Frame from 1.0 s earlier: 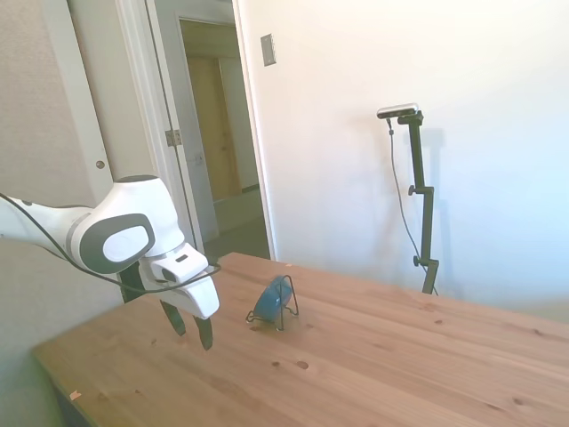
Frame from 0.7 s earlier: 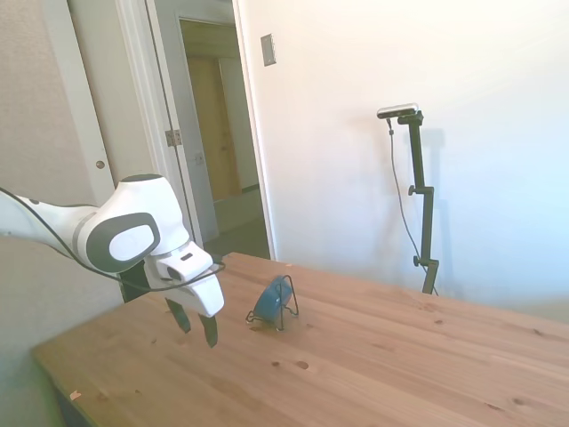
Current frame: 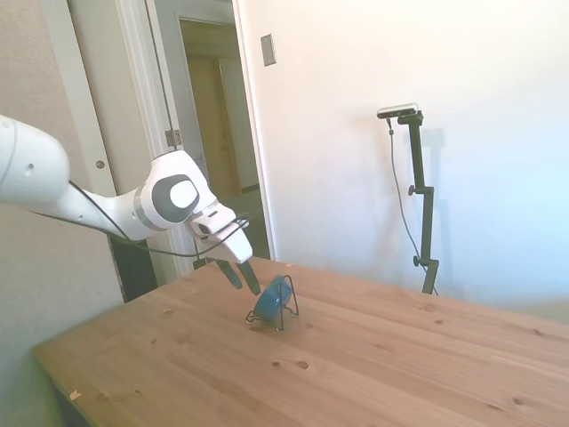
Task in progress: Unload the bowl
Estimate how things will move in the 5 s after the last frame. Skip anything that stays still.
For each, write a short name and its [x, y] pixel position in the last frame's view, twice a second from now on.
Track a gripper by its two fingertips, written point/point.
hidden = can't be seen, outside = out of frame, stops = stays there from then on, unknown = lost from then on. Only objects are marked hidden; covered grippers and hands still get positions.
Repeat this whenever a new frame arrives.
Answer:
blue bowl: [273, 299] [273, 299] [273, 299] [273, 299] [273, 299] [273, 299] [273, 299] [269, 295] [256, 284] [247, 306] [238, 327]
gripper: [257, 291]/[240, 286] [264, 285]/[250, 283] [269, 288]/[260, 287] [271, 291]/[264, 290] [272, 291]/[266, 291] [274, 295]/[271, 294] [273, 295]/[272, 295] [269, 294]/[269, 294] [247, 271]/[247, 271] [227, 286]/[227, 286] [231, 330]/[231, 330]

